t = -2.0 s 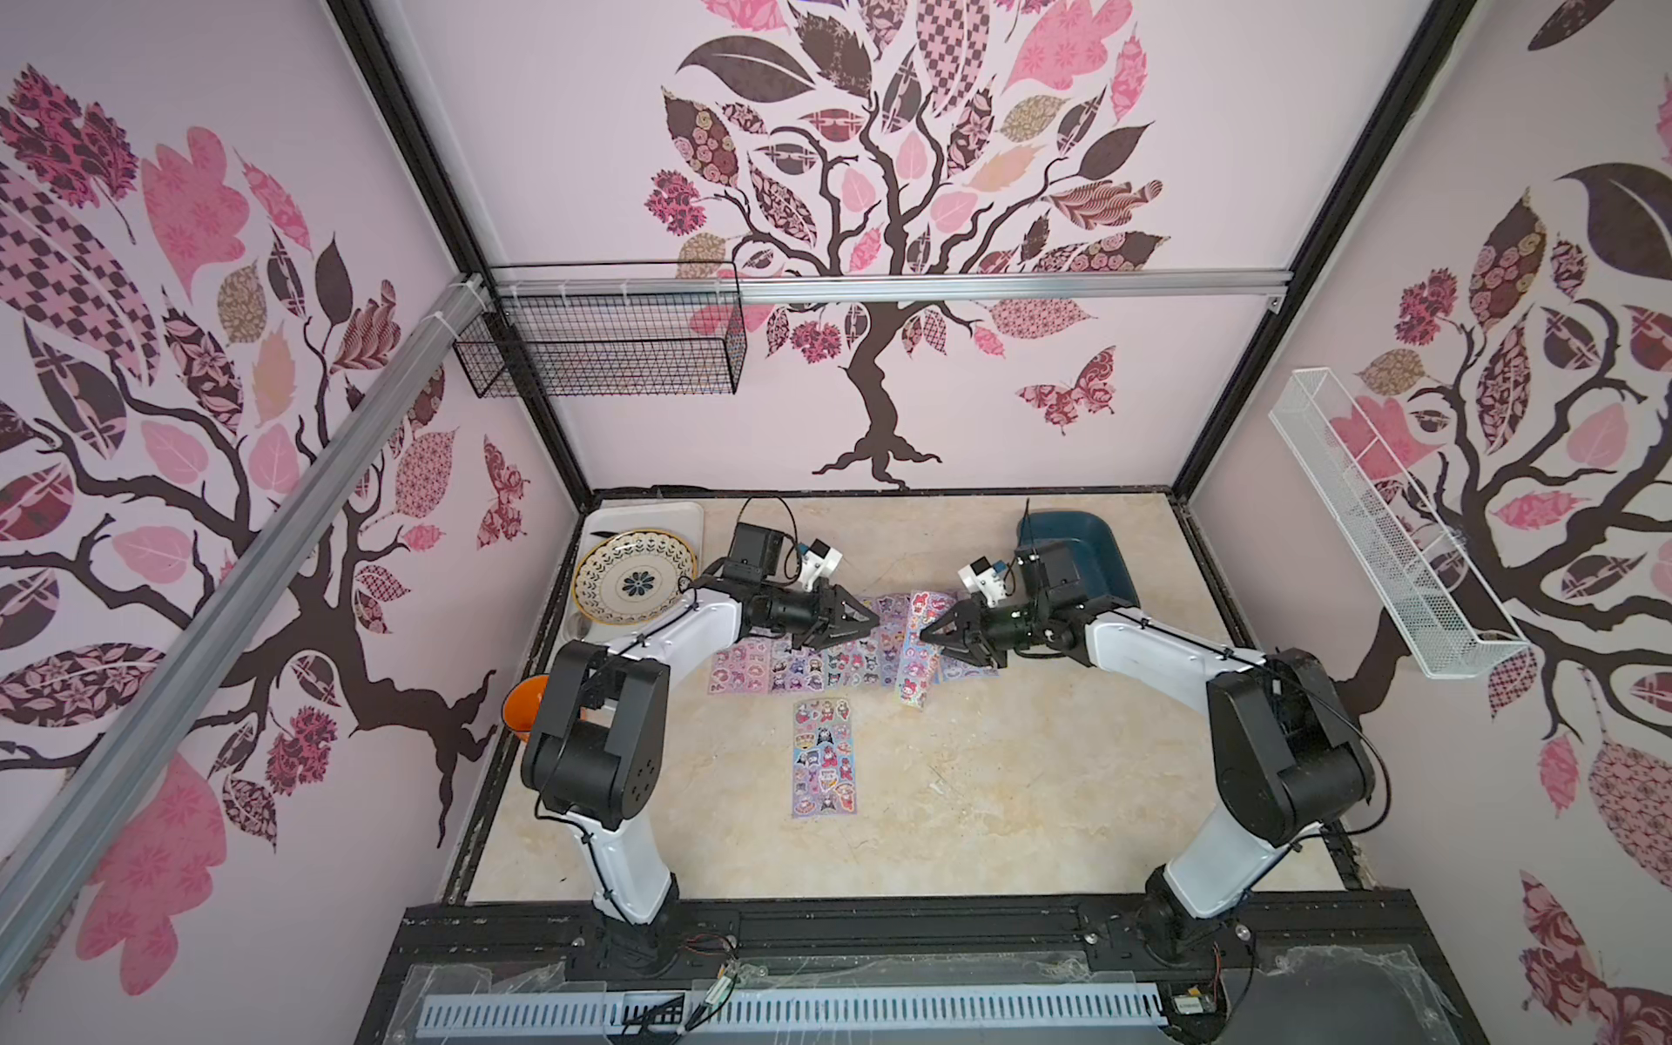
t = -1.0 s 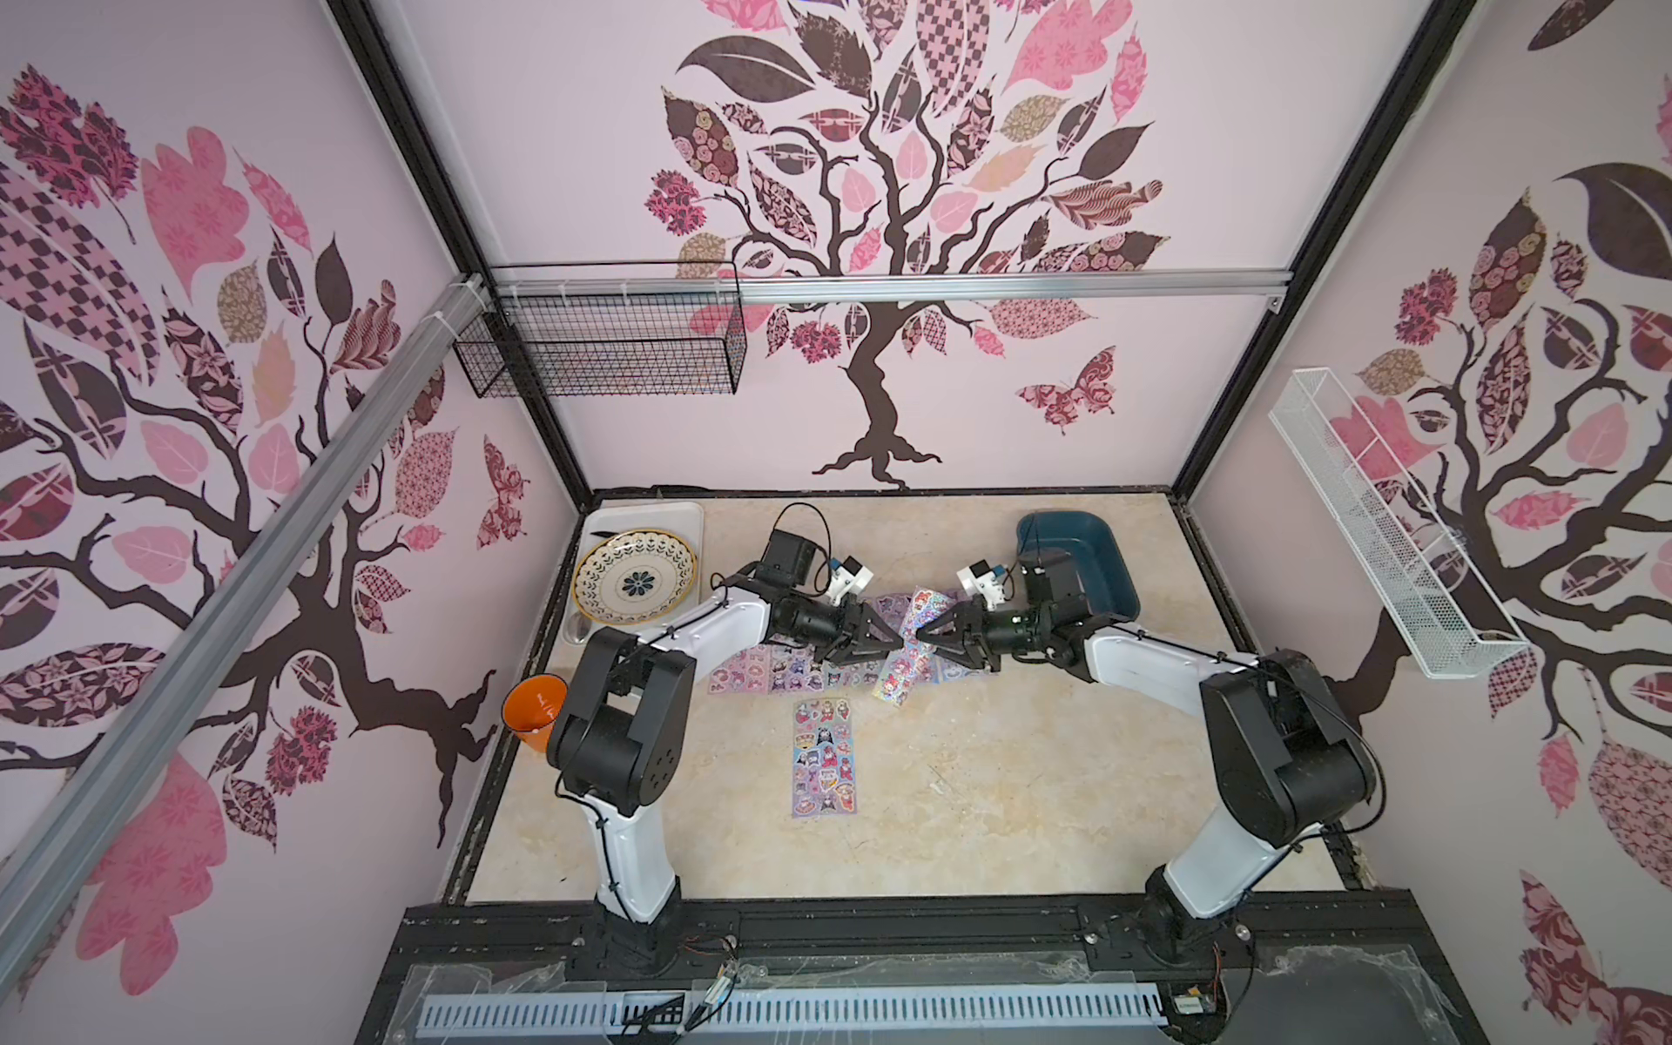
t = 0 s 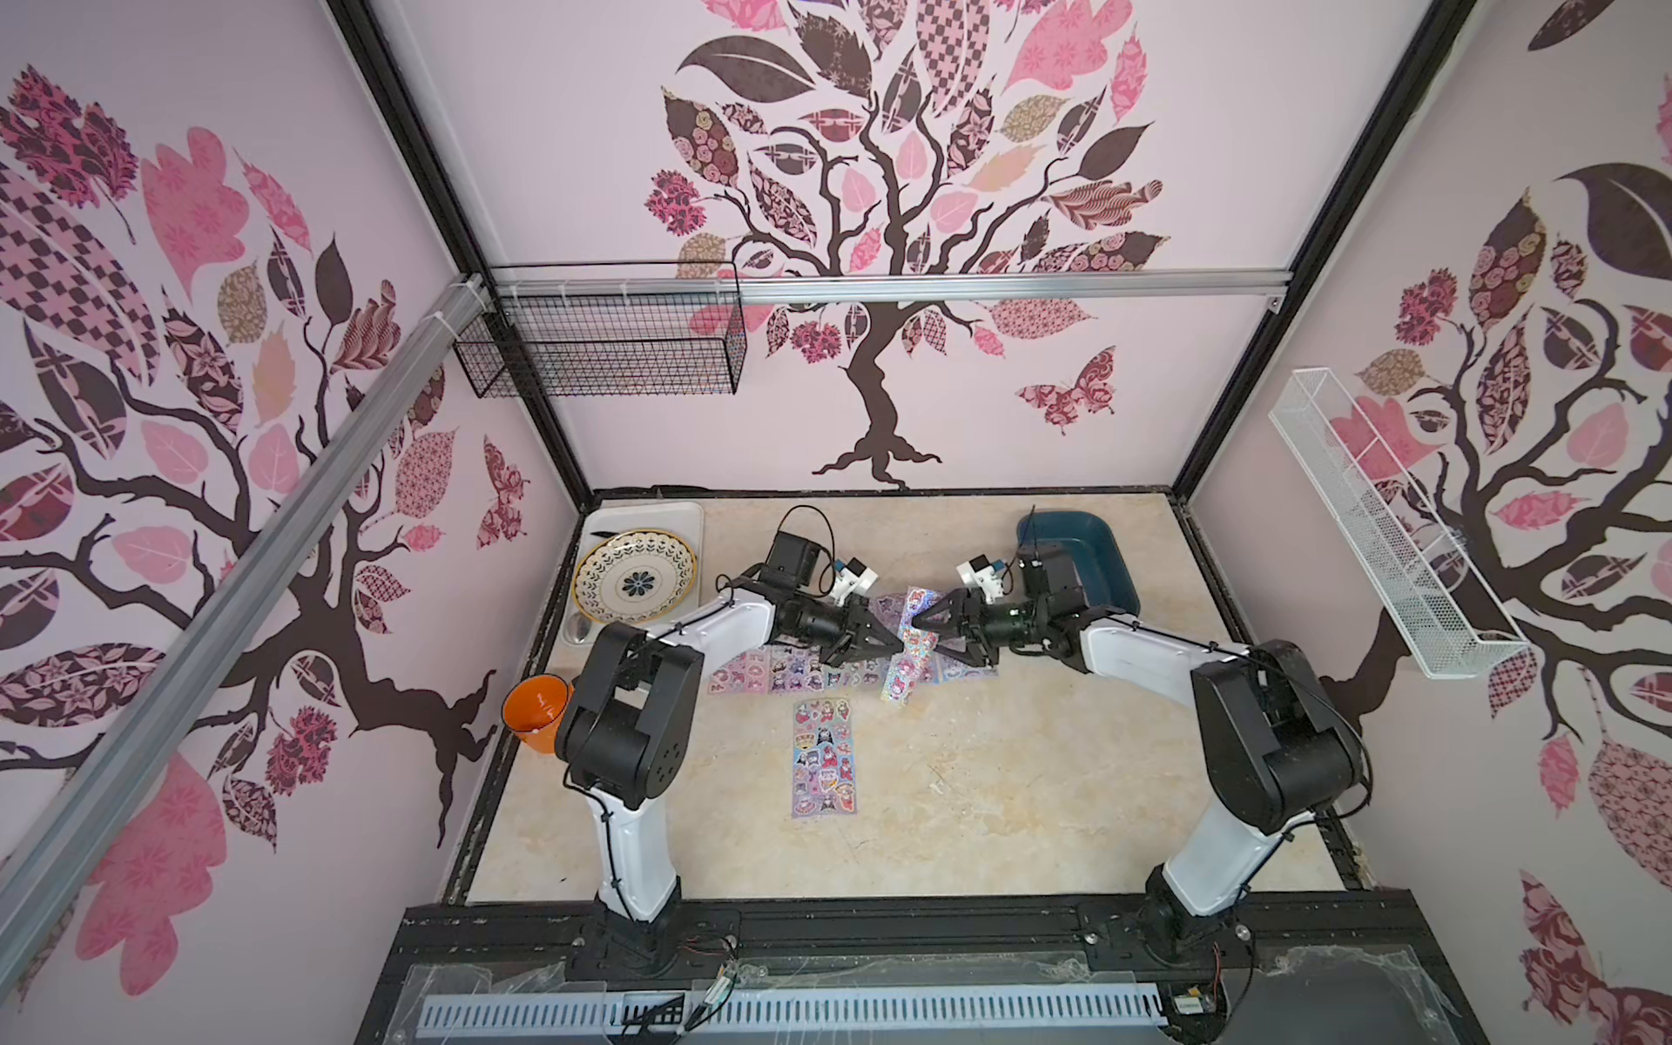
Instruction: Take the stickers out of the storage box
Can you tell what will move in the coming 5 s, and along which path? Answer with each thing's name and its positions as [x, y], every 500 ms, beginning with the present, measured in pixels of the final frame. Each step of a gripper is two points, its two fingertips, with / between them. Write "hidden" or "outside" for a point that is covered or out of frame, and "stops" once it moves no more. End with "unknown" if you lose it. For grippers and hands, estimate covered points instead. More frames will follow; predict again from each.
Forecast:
pink pastel sticker sheet: [912, 645] [883, 603] [890, 597] [897, 591] [904, 596] [904, 613] [904, 641] [904, 701] [901, 742] stops
robot's left gripper: [901, 649]/[901, 648] [874, 601]/[874, 600] [897, 572]/[897, 572] [881, 585]/[881, 584] [880, 600]/[880, 600] [879, 611]/[879, 611] [863, 635]/[866, 631] [815, 628]/[819, 623] stops
robot's right gripper: [914, 621]/[927, 643] [915, 592]/[926, 628] [910, 571]/[912, 611] [912, 572]/[916, 601] [914, 597]/[917, 606] [918, 613]/[918, 614] [920, 635]/[920, 636] [898, 703]/[899, 703] [921, 761]/[922, 761] [922, 747]/[923, 747] [915, 748]/[916, 748]

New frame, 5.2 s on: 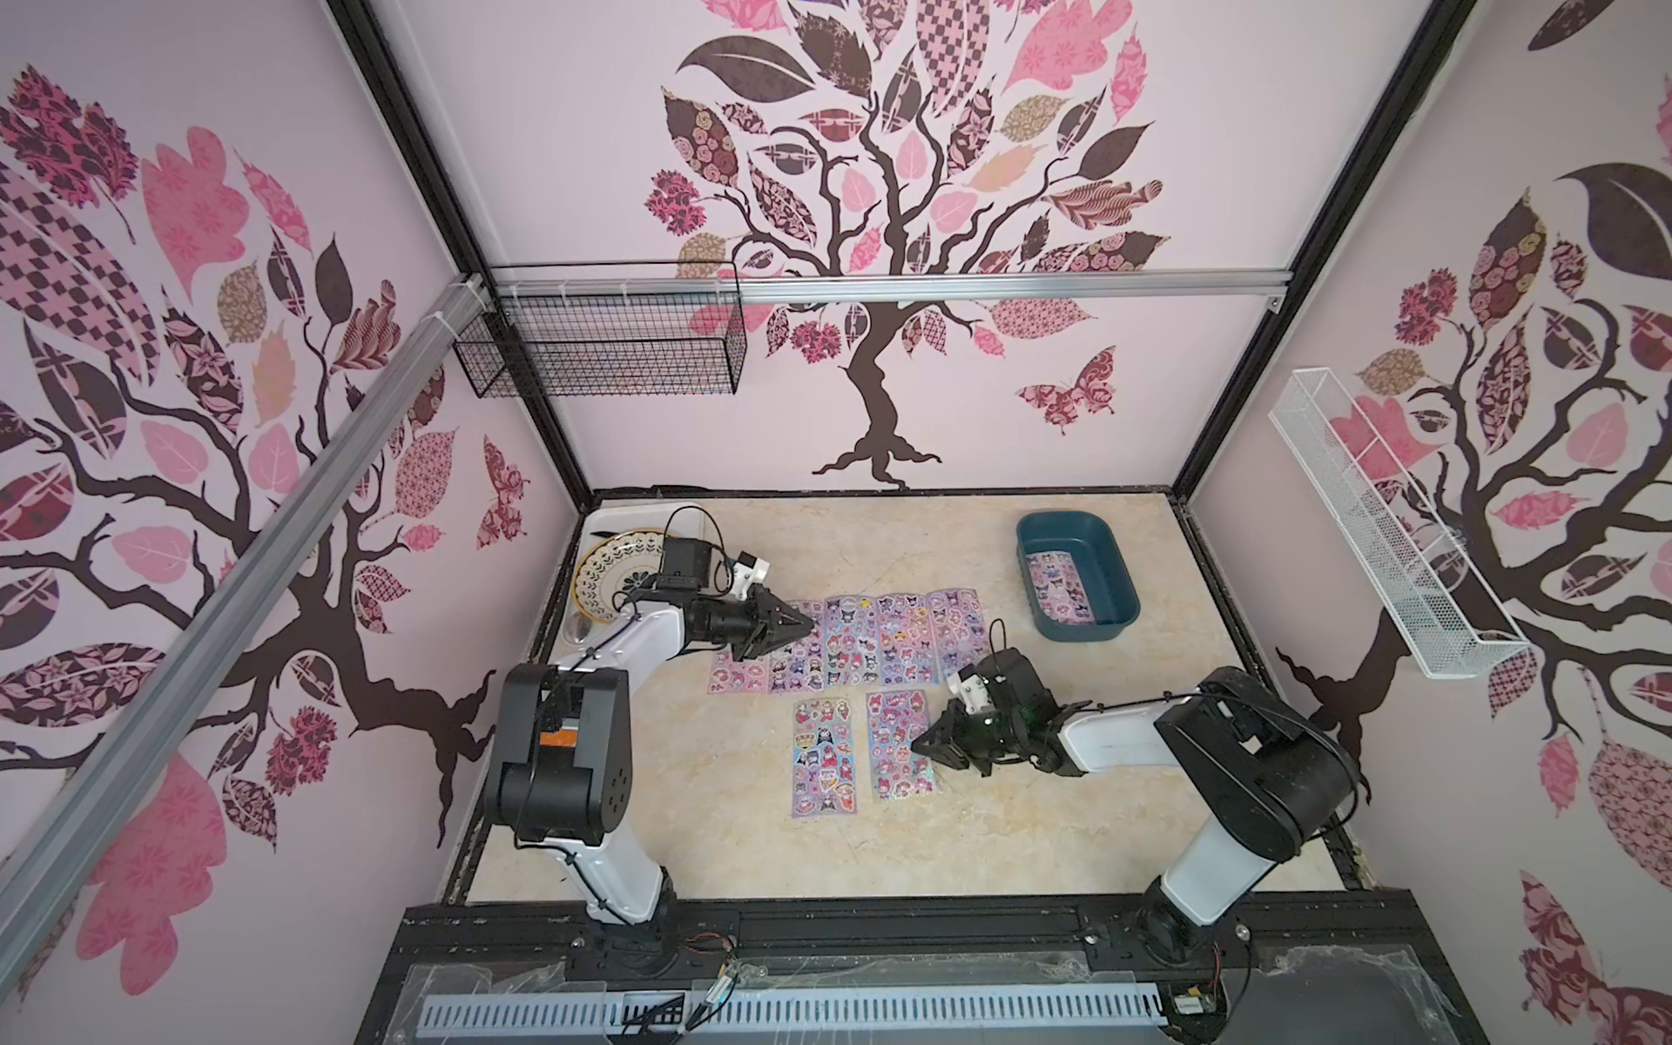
robot's right gripper: [913, 748]/[914, 749] [908, 746]/[914, 751] [904, 741]/[915, 751] [916, 736]/[941, 751] [955, 689]/[989, 702] [1019, 588]/[1054, 605] [1048, 541]/[1104, 556] [1048, 566]/[1104, 577] [1039, 580]/[1093, 587] [1039, 583]/[1090, 588] [1051, 585]/[1078, 588]

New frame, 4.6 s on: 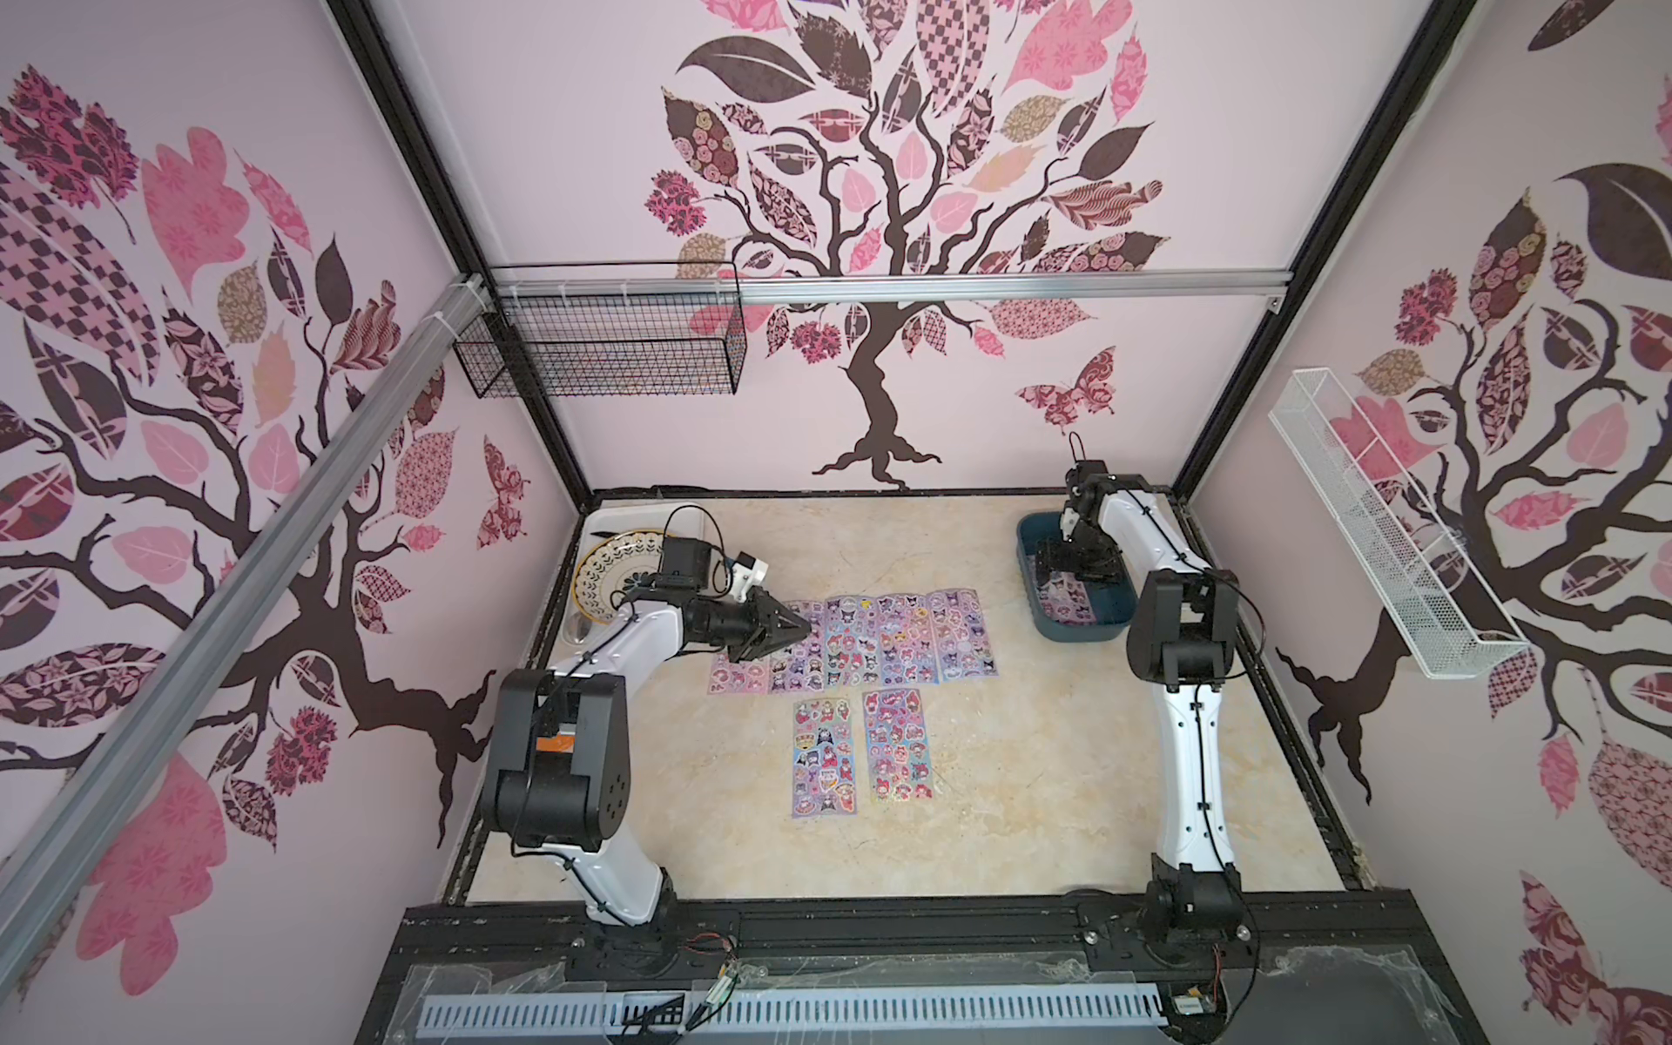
pink sticker sheet with dark characters: [1063, 588] [1063, 590] [1061, 590] [1071, 551] [1055, 549] [996, 578] [959, 578] [936, 580] [928, 581] [921, 580] [908, 575]
robot's left gripper: [806, 634]/[811, 628] [805, 633]/[810, 628] [805, 634]/[810, 628] [805, 633]/[810, 627] [865, 610]/[870, 605] [911, 576]/[916, 571] [914, 589]/[919, 582] [915, 587]/[920, 580] [917, 585]/[921, 579] [919, 583]/[919, 583] [901, 572]/[901, 571]
robot's right gripper: [1041, 583]/[1090, 588] [1052, 585]/[1077, 587] [1058, 586]/[1068, 588] [1068, 540]/[1078, 543] [1055, 540]/[1064, 545] [1003, 569]/[1008, 577] [954, 567]/[959, 574] [938, 569]/[943, 578] [931, 570]/[935, 579] [929, 567]/[936, 580] [924, 555]/[938, 586]

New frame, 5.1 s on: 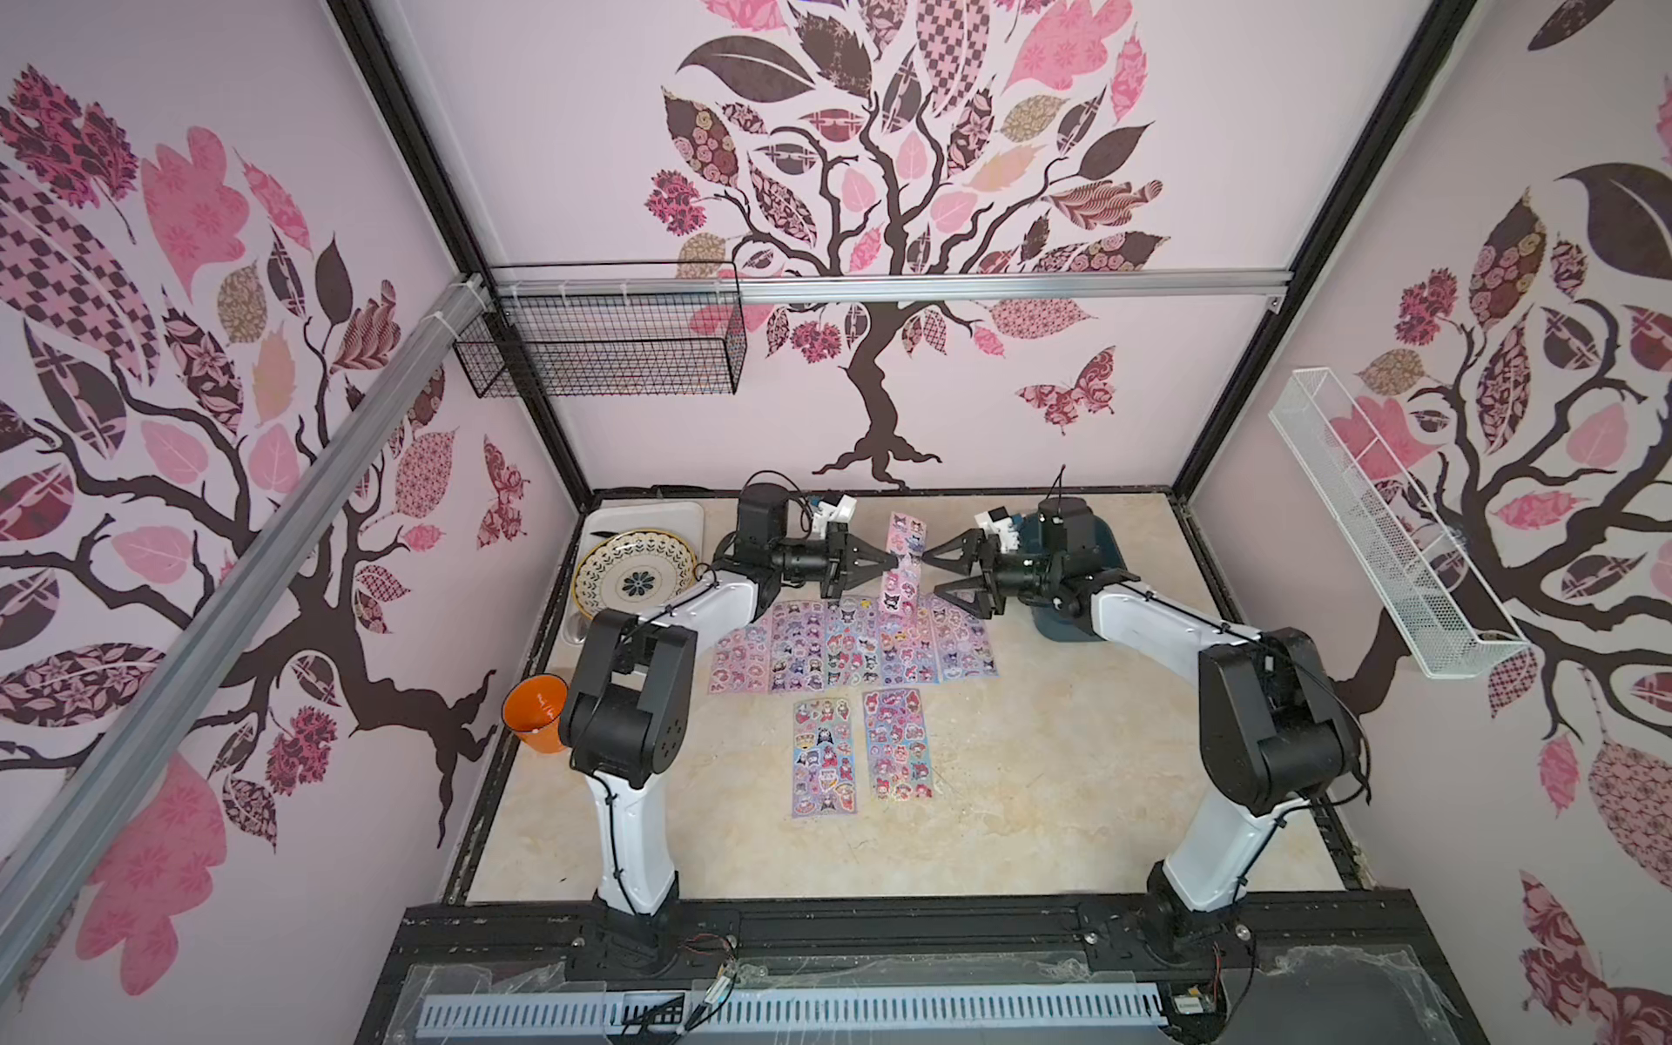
pink sticker sheet with dark characters: [901, 564] [904, 562] [891, 559] [899, 564] [904, 567] [906, 572] [908, 578] [912, 586] [943, 624] [959, 718] [980, 742]
robot's left gripper: [897, 563]/[897, 563] [897, 557]/[897, 557] [882, 556]/[882, 556] [884, 567]/[884, 567] [884, 569]/[884, 568] [884, 574]/[885, 573] [890, 579]/[890, 579] [890, 581]/[890, 581] [877, 583]/[885, 574] stops
robot's right gripper: [922, 558]/[934, 591] [900, 547]/[905, 583] [906, 546]/[911, 579] [913, 543]/[918, 574] [916, 535]/[919, 559] [910, 559]/[916, 575] [911, 567]/[915, 575] [920, 581]/[920, 581] [934, 620]/[935, 621] [958, 720]/[958, 720] [986, 738]/[988, 739]

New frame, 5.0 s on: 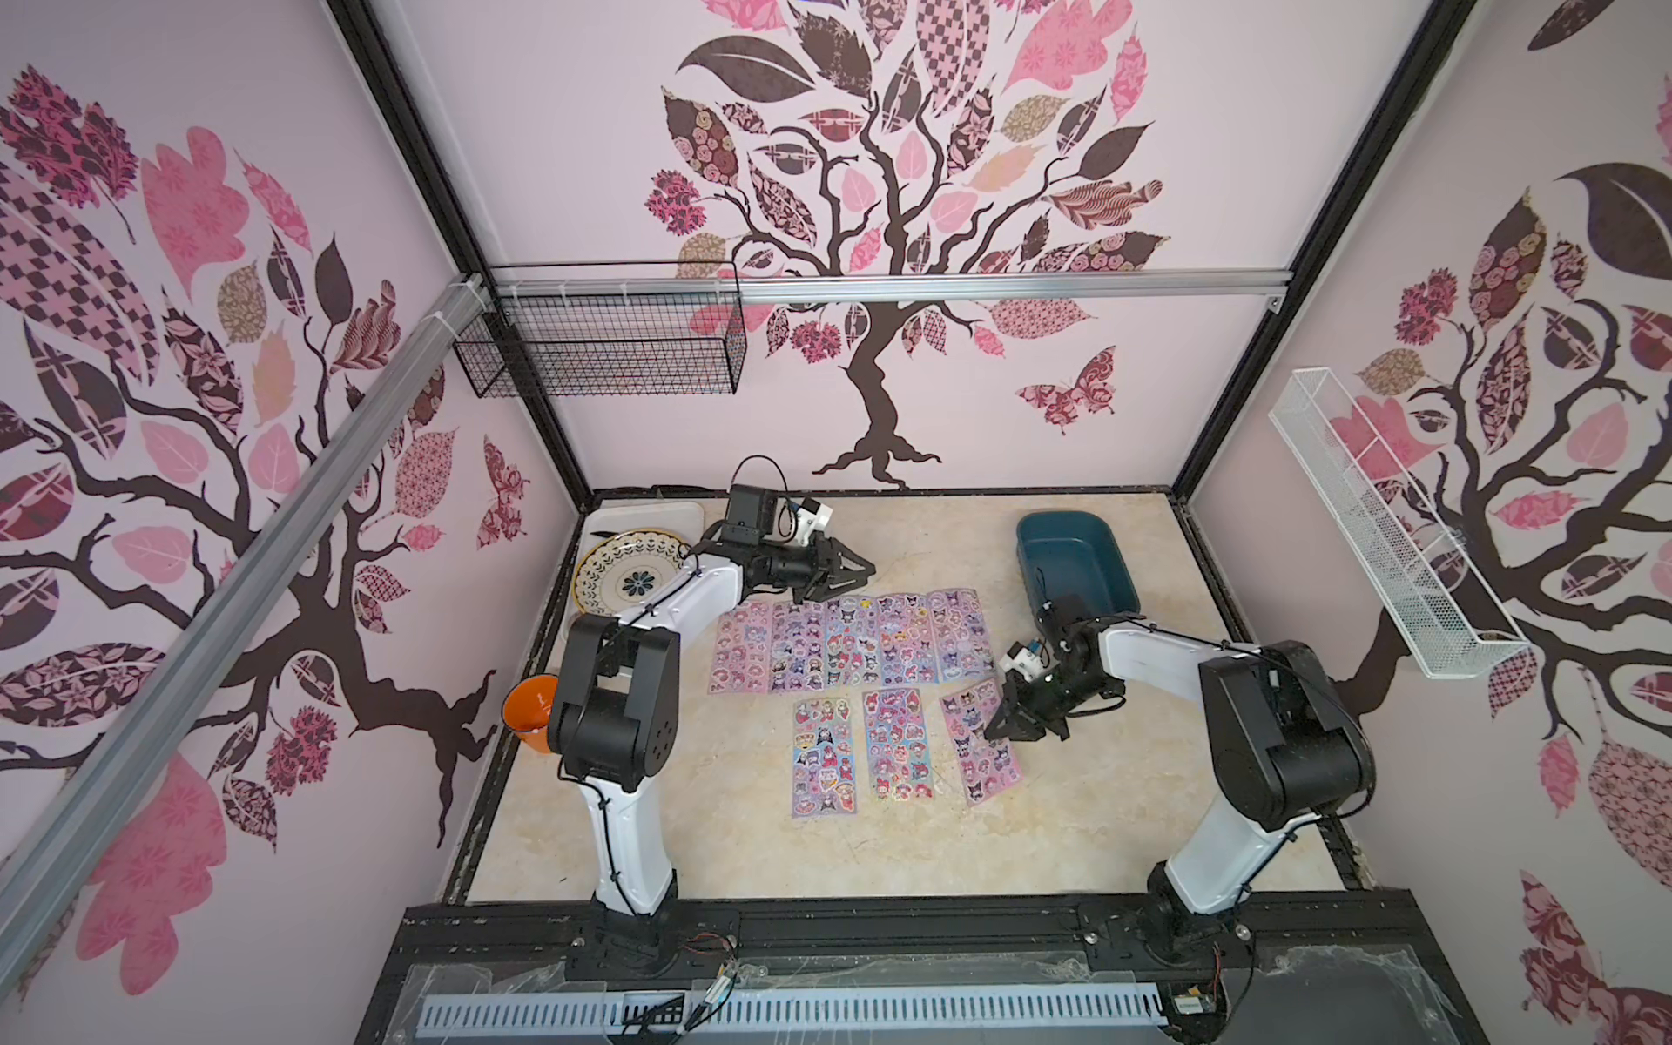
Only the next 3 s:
robot's left gripper: [866, 579]/[874, 570] [860, 583]/[869, 574] [804, 555]/[822, 545] [653, 613]/[701, 576] [598, 660]/[656, 627] [617, 652]/[678, 633] [644, 627]/[703, 619]
robot's right gripper: [986, 738]/[988, 739] [984, 738]/[1004, 749] [1016, 674]/[1056, 685] [1081, 592]/[1147, 608] [1088, 629]/[1153, 642] [1087, 618]/[1149, 631] [1080, 617]/[1142, 628]

